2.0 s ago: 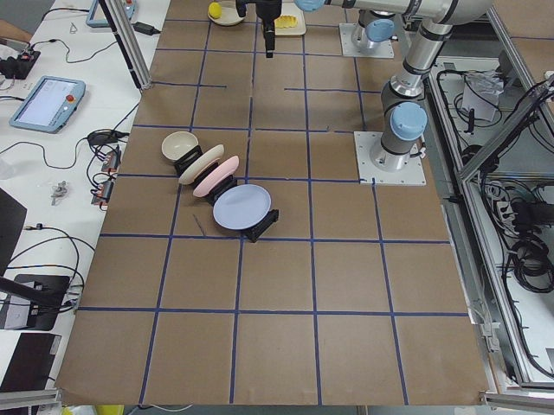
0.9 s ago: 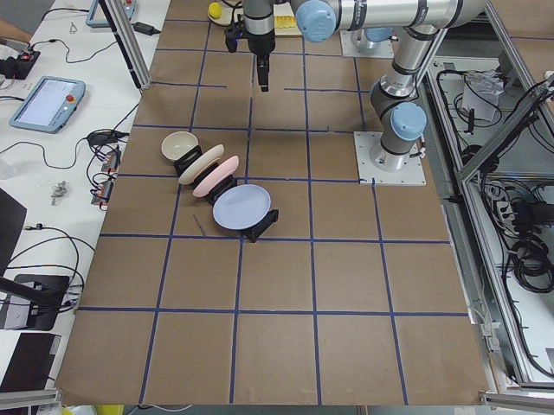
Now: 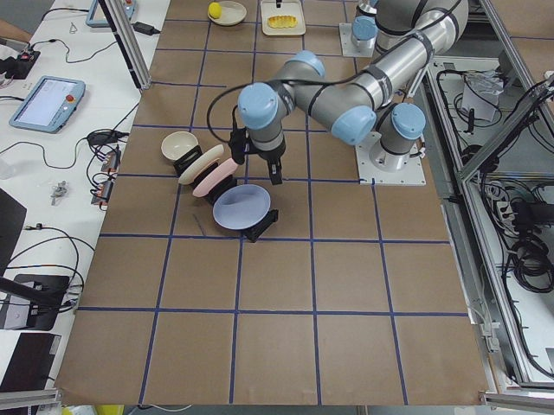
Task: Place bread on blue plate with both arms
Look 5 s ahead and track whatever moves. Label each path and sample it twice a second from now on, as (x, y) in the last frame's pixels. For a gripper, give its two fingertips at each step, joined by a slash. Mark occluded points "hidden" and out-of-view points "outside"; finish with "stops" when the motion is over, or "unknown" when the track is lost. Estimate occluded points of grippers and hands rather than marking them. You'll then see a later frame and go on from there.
blue plate: (241, 207) (241, 207) (241, 207) (242, 206) (244, 205) (246, 202) (250, 185) (254, 169) (272, 125) (283, 88) (272, 80)
robot's left gripper: (279, 179)/(275, 151) (255, 233)/(253, 205) (228, 235)/(228, 208) (228, 236)/(228, 212) (232, 233)/(232, 217) (234, 221)/(234, 218) (241, 214)/(241, 211) (251, 190)/(251, 187) (269, 140)/(269, 137) (279, 99)/(278, 96) (268, 85)/(268, 83)
robot's right gripper: (279, 8)/outside (280, 17)/(279, 6) (278, 22)/(277, 13) (279, 26)/(278, 17) (282, 28)/(280, 20) (284, 27)/(283, 19) (284, 25)/(283, 22) (282, 19)/(281, 17) (282, 1)/outside outside outside

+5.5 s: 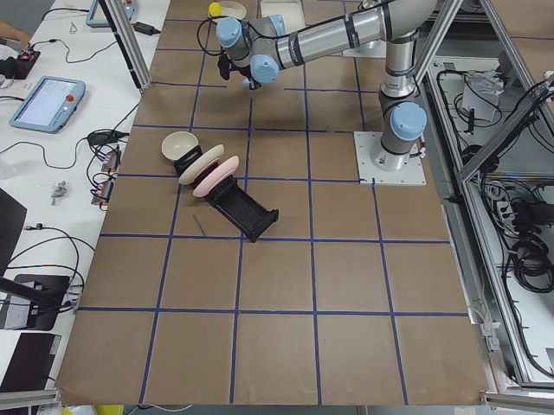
blue plate: (262, 73) (259, 76) (256, 80) stops
yellow bread: hidden hidden hidden hidden hidden hidden (250, 47) (253, 58) (257, 69) (259, 77) (258, 78)
robot's left gripper: (260, 86)/(259, 84) (258, 86)/(258, 84) (254, 86)/(254, 84) (250, 87)/(250, 81) (246, 87)/(245, 70) (256, 84)/(254, 67) (273, 75)/(270, 58) (270, 68)/(268, 51) stops
robot's right gripper: outside outside outside outside outside (261, 18)/(261, 17) (251, 55)/(251, 53) (254, 74)/(254, 73) (259, 79)/(259, 77) (258, 81)/(258, 75) (257, 81)/(255, 68)

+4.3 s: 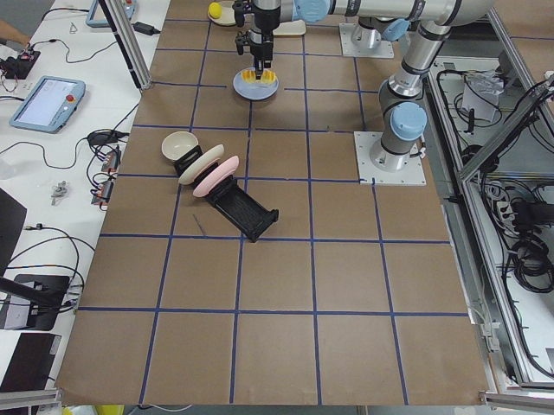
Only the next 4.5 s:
robot's left gripper: (267, 68)/(266, 50) (266, 67)/(265, 50) (266, 67)/(266, 50) (267, 68)/(266, 50) (267, 68)/(266, 51) (267, 67)/(266, 50) (267, 68)/(267, 50) (261, 70)/(260, 53) (252, 69)/(253, 53) (263, 59)/(264, 42)
robot's right gripper: (259, 79)/(258, 77) (258, 82)/(257, 71) (247, 70)/(246, 57) (234, 40)/(235, 26) (239, 10)/outside outside outside stops

